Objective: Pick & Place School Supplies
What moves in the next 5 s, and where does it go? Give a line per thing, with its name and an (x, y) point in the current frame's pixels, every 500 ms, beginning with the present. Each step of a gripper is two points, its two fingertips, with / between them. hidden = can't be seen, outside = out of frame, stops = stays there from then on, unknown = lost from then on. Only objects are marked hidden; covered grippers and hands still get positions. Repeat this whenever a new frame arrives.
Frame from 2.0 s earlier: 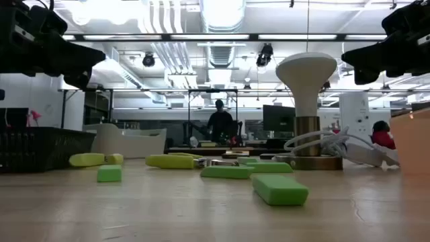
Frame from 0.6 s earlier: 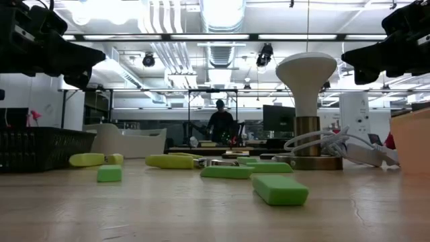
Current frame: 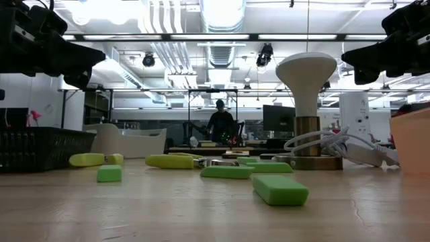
yellow-handled hole punch: (97, 160) (97, 160) (97, 160) (97, 160) (97, 160) (97, 160) (97, 160) (97, 160) (97, 160) (97, 160) (107, 160)
robot's left gripper: (105, 66)/(102, 64) (105, 66)/(102, 64) (105, 66)/(103, 64) (106, 67)/(104, 65) (105, 68)/(105, 66) (120, 60)/(122, 58) (130, 73)/(144, 67) (119, 100)/(139, 97) (103, 129)/(126, 129) (107, 153)/(129, 155) (115, 163)/(132, 164)

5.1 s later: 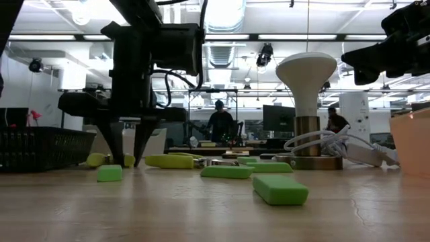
yellow-handled hole punch: (110, 160) (111, 159) (121, 114) (132, 70) (127, 87) (127, 106) (128, 126) hidden hidden hidden hidden
robot's left gripper: (117, 163)/(131, 164) (124, 161)/(131, 161) (141, 120)/(146, 120) (136, 69)/(140, 68) (130, 87)/(133, 86) (130, 115)/(132, 115) (128, 131)/(130, 132) (127, 144)/(129, 144) (127, 148)/(130, 148) (131, 134)/(137, 134) (151, 85)/(157, 81)

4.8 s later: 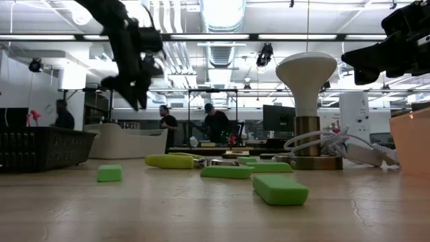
yellow-handled hole punch: (187, 161) (187, 161) (187, 161) (187, 161) (187, 161) (187, 161) (191, 161) (197, 133) (184, 93) (142, 95) (122, 124)
robot's left gripper: (139, 106)/(146, 104) (177, 61)/(178, 56) (203, 95)/(203, 92) (181, 137)/(179, 136) (177, 150)/(172, 150) (180, 159)/(175, 160) (178, 163)/(176, 163) (175, 140)/(174, 140) (166, 94)/(169, 93) (126, 92)/(129, 93) (112, 129)/(115, 129)

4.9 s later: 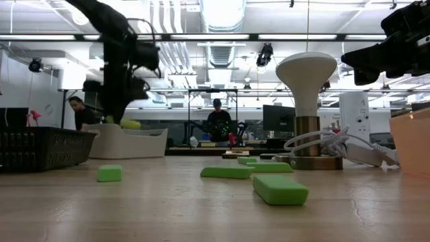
robot's left gripper: (113, 124)/(116, 125) (109, 140)/(112, 140) (109, 139)/(114, 140) (139, 98)/(144, 97) (157, 49)/(160, 44) (144, 48)/(151, 38) (128, 46)/(137, 35) (103, 46)/(119, 38) (90, 67)/(113, 63) (97, 100)/(123, 99) (93, 130)/(120, 129)

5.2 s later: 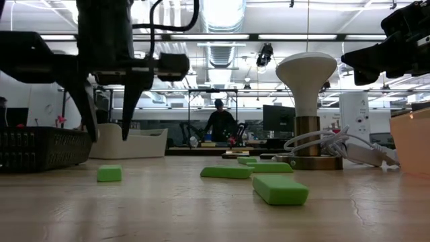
green eraser: (110, 173) (110, 173) (110, 173) (110, 173) (109, 174) (106, 174) (105, 174) (118, 149) (89, 87) (48, 77) (37, 106)
robot's left gripper: (91, 139)/(118, 138) (90, 154)/(117, 153) (95, 158)/(122, 156) (90, 160)/(117, 159) (93, 169)/(120, 167) (90, 176)/(117, 173) (95, 176)/(112, 175) (109, 143)/(126, 141) (80, 86)/(94, 85) (47, 79)/(59, 80) (38, 106)/(50, 107)

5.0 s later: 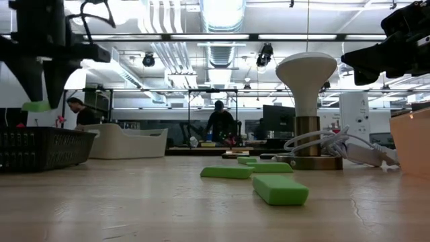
robot's left gripper: (38, 106)/(50, 107) (37, 147)/(50, 145) (36, 155)/(50, 152) (33, 156)/(55, 151) (64, 101)/(81, 96) (164, 26)/(167, 11) (218, 61)/(217, 53) (226, 110)/(224, 109) (211, 140)/(206, 142) (221, 160)/(216, 164) (221, 176)/(217, 181)

